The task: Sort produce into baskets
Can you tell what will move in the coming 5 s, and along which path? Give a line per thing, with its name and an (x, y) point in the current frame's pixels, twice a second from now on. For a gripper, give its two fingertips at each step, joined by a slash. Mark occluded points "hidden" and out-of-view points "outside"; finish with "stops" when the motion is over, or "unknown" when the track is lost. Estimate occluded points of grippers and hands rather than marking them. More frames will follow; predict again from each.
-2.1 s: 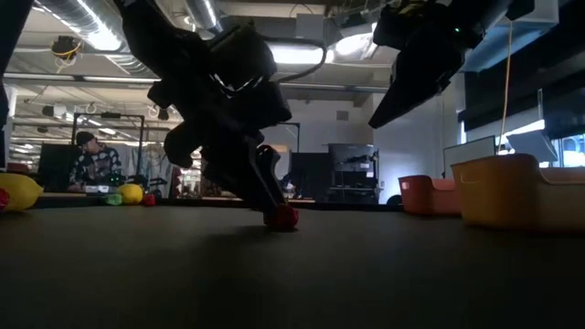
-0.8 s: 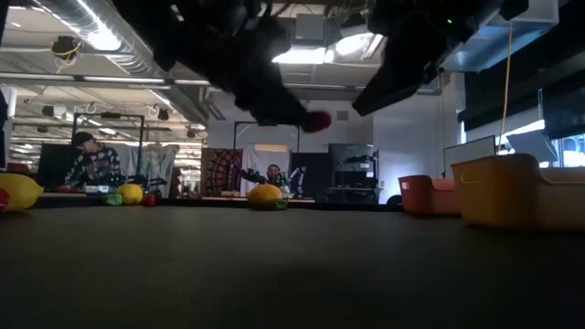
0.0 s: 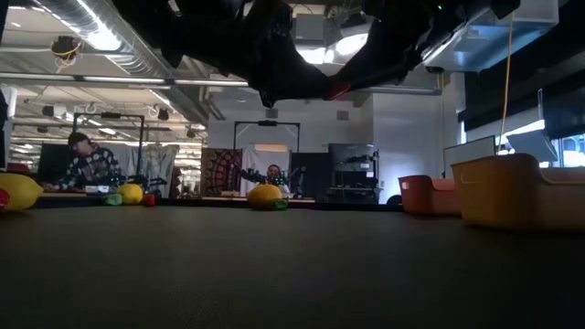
red strawberry: (335, 90) (335, 90) (339, 90) (392, 96) (468, 116) (510, 131) hidden hidden hidden hidden hidden
left gripper: (330, 95)/(333, 86) (330, 95)/(333, 86) (327, 102)/(331, 90) (320, 114)/(324, 100) (317, 119)/(321, 105) (317, 119)/(321, 105) (317, 119)/(321, 105) (317, 119)/(321, 105) (317, 119)/(321, 105) (310, 114)/(314, 101) (269, 101)/(273, 90)
right gripper: (326, 80)/(336, 96) (328, 86)/(333, 96) (331, 86)/(336, 94) (387, 90)/(392, 98) (464, 111)/(470, 117) (509, 141)/(517, 144) (522, 169)/(530, 172) (537, 194)/(546, 196) (525, 185)/(540, 188) (479, 142)/(490, 147) (436, 106)/(446, 117)

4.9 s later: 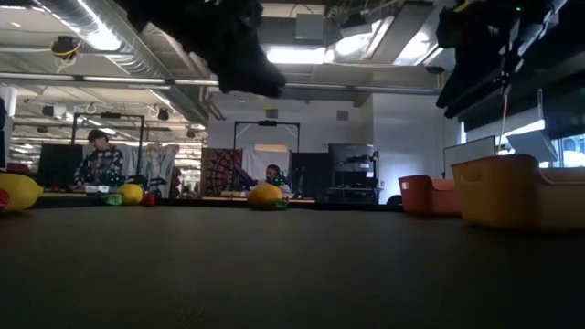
red strawberry: (149, 200) (149, 200) (149, 200) (149, 200) (149, 200) (149, 200) (145, 200) (142, 200) (139, 200) (137, 200) (169, 190)
left gripper: (279, 95)/(285, 82) (231, 125)/(222, 120) (196, 146)/(193, 145) (164, 165)/(176, 167) (146, 193)/(167, 195) (142, 196)/(160, 198) (141, 198)/(156, 199) (140, 201)/(152, 200) (139, 202)/(149, 201) (139, 201)/(146, 199) (171, 188)/(176, 186)
right gripper: (437, 105)/(447, 116) (432, 111)/(442, 122) (427, 121)/(438, 130) (422, 125)/(432, 133) stops

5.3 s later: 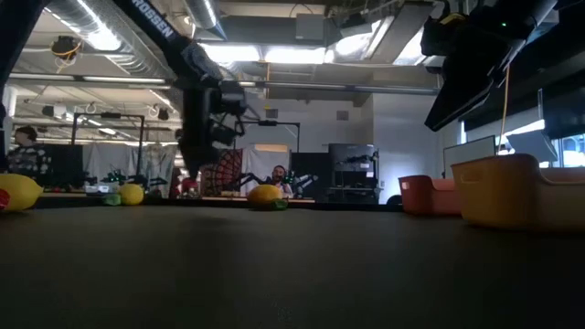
red strawberry: (190, 184) (241, 176) (303, 129) (349, 78) (370, 39) (371, 40) (376, 43) (458, 80) (513, 128) hidden hidden
left gripper: (193, 179)/(197, 176) (239, 172)/(244, 170) (301, 126)/(307, 123) (347, 75)/(355, 70) (370, 36)/(377, 28) (370, 36)/(376, 29) (360, 30)/(368, 18) (339, 49)/(346, 35) stops
right gripper: (425, 123)/(434, 131) (424, 112)/(433, 121) (411, 98)/(421, 110) (382, 63)/(390, 80) (364, 33)/(372, 52) (363, 38)/(369, 47) (369, 40)/(374, 48) (451, 77)/(457, 83) (507, 126)/(515, 130) (537, 172)/(545, 174) (549, 196)/(557, 198)

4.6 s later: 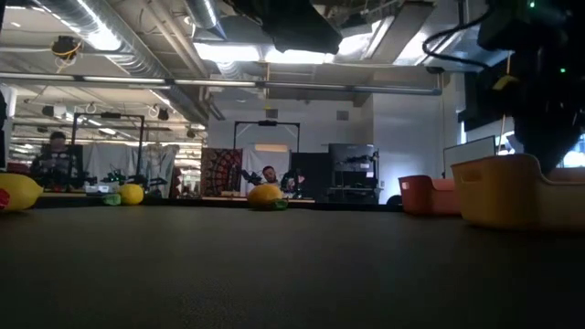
left gripper: (336, 52)/(343, 38) (336, 52)/(343, 38) (336, 52)/(343, 38) (334, 56)/(341, 42) (322, 77)/(334, 62) (294, 120)/(307, 117) (277, 164)/(285, 167) (278, 178)/(288, 178) (276, 196)/(283, 193) (274, 211)/(279, 205) (275, 209)/(279, 204)
right gripper: (540, 178)/(548, 180) (550, 199)/(558, 201) (527, 175)/(539, 179) (502, 151)/(515, 156) (469, 126)/(478, 134) (465, 126)/(475, 134) (458, 122)/(465, 132) (455, 122)/(463, 132) stops

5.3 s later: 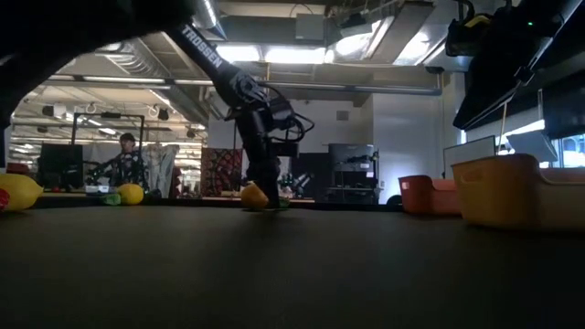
small green vegetable: (281, 203) (304, 129) (332, 73) (352, 28) (360, 12) (363, 12) (365, 14) (368, 18) (382, 51) (391, 83) (401, 114)
left gripper: (276, 207)/(280, 204) (300, 133)/(304, 129) (326, 79)/(331, 72) (348, 33)/(352, 25) (356, 17)/(360, 8) (357, 19)/(362, 9) (356, 23)/(362, 11) (355, 28)/(363, 15) (357, 55)/(364, 40) (353, 81)/(360, 66) (349, 96)/(355, 80)
right gripper: (452, 122)/(461, 130) (435, 112)/(444, 119) (398, 68)/(405, 77) (368, 28)/(375, 41) (360, 13)/(366, 23) (360, 12)/(366, 20) (360, 14)/(366, 22) (361, 19)/(367, 26) (374, 50)/(380, 56) (384, 82)/(389, 86) (396, 113)/(401, 115)

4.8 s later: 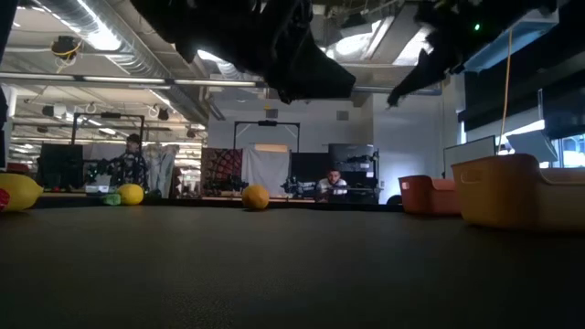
small green vegetable: (394, 100) (409, 130) (420, 154) hidden hidden hidden hidden hidden hidden hidden hidden
left gripper: (349, 95)/(356, 80) (349, 96)/(355, 81) (348, 97)/(355, 82) (348, 99)/(354, 84) (347, 100)/(354, 86) (347, 101)/(354, 86) (347, 100)/(354, 86) (343, 100)/(350, 86) (324, 103)/(334, 92) (304, 105)/(318, 98) (292, 107)/(308, 101)
right gripper: (388, 99)/(394, 101) (404, 130)/(409, 131) (418, 158)/(423, 159) (426, 175)/(432, 176) (435, 192)/(441, 193) (436, 196)/(444, 198) (431, 186)/(443, 188) (420, 159)/(432, 157) (407, 148)/(419, 148) (394, 138)/(405, 140) (387, 132)/(397, 134)

